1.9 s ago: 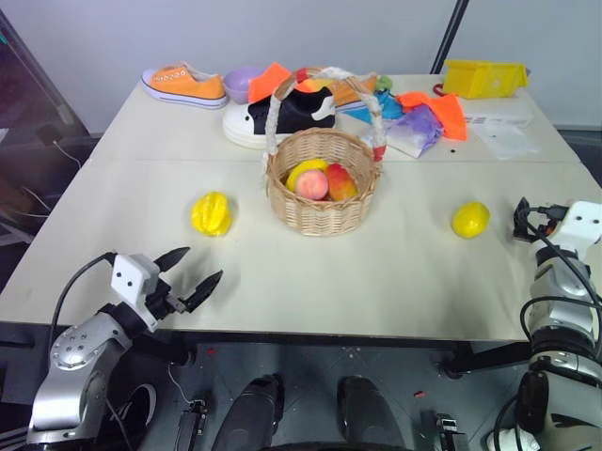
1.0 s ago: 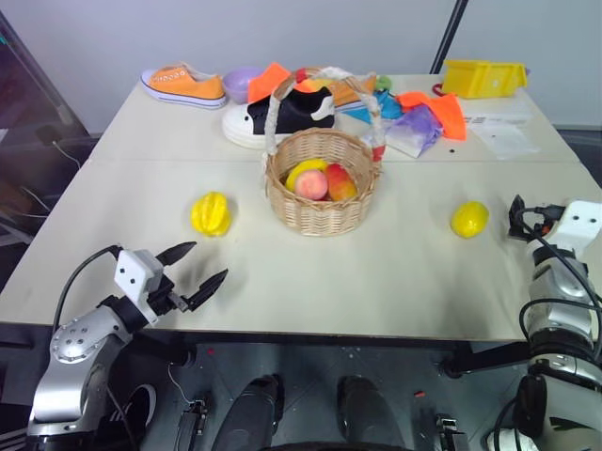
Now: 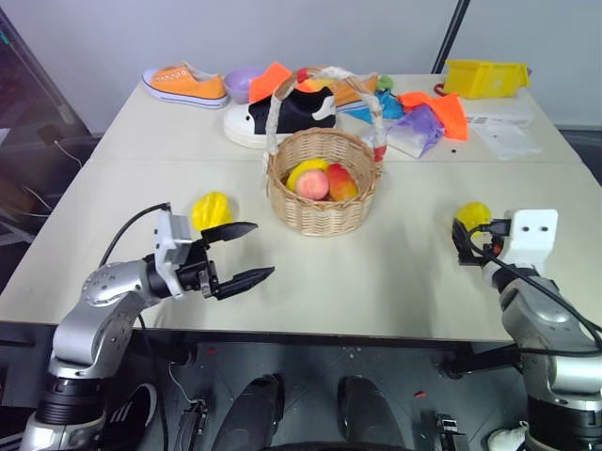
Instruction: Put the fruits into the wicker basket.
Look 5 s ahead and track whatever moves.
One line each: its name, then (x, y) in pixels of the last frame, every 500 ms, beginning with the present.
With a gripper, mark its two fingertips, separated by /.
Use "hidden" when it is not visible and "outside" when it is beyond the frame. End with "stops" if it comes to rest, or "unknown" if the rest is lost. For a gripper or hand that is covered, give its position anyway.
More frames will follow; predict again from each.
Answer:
yellow lemon: (469, 219) (469, 219) (472, 217) (414, 194) (353, 182) (351, 185) stops
left gripper: (258, 225)/(275, 268) (260, 222)/(278, 263) (257, 222)/(277, 262) (245, 220)/(268, 257) (236, 218)/(262, 251) (237, 218)/(263, 250) (237, 218)/(263, 249) (191, 210)/(224, 228) (146, 192)/(187, 195) (175, 191)/(213, 197) (197, 192)/(232, 199)
right gripper: (454, 218)/(509, 218) (456, 212)/(504, 208) (456, 214)/(498, 206) (397, 203)/(430, 186) (350, 201)/(382, 178) (389, 212)/(426, 190) (428, 222)/(470, 203) (391, 249)/(422, 220) (352, 259)/(373, 219) (347, 257)/(370, 217) (342, 256)/(368, 217)

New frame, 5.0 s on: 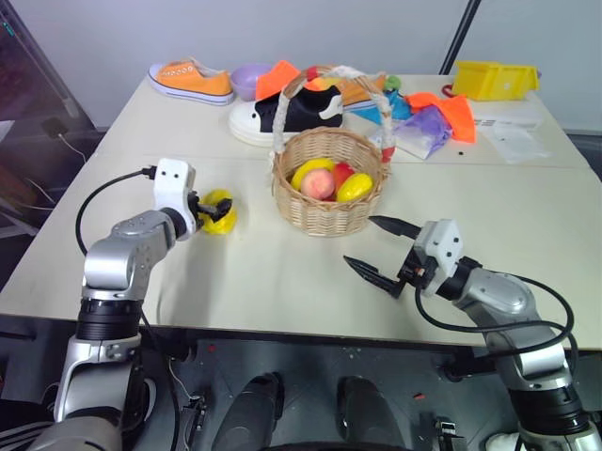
yellow lemon: (349, 187) (349, 187) (349, 187) (349, 187) (349, 187) (349, 187) (349, 187) (347, 189) (421, 180) (530, 201) (547, 213)
yellow starfruit: (212, 213) (221, 209) (212, 198) (301, 140) (313, 172) (314, 179) (313, 179) (315, 175) (387, 160) (505, 169) (534, 180)
wicker basket: (323, 171) (323, 171) (323, 171) (323, 171) (323, 171) (323, 171) (323, 171) (324, 170) (403, 154) (517, 173) (540, 191)
red and yellow mango: (340, 179) (340, 179) (340, 179) (340, 179) (340, 179) (340, 179) (340, 179) (341, 179) (416, 168) (534, 188) (556, 206)
left gripper: (197, 192)/(232, 199) (207, 197)/(242, 209) (195, 190)/(229, 198) (280, 131)/(321, 141) (300, 134)/(336, 153) (235, 185)/(267, 209) (203, 204)/(235, 228) (196, 206)/(228, 229) (220, 193)/(248, 221) (283, 184)/(301, 219) (294, 189)/(309, 225)
right gripper: (342, 256)/(368, 217) (341, 255)/(367, 216) (342, 252)/(368, 214) (364, 214)/(399, 182) (369, 202)/(407, 174) (370, 172)/(411, 149) (363, 151)/(397, 135) (365, 145)/(386, 137) (459, 130)/(473, 130) (564, 185)/(581, 179) (584, 182)/(600, 184)

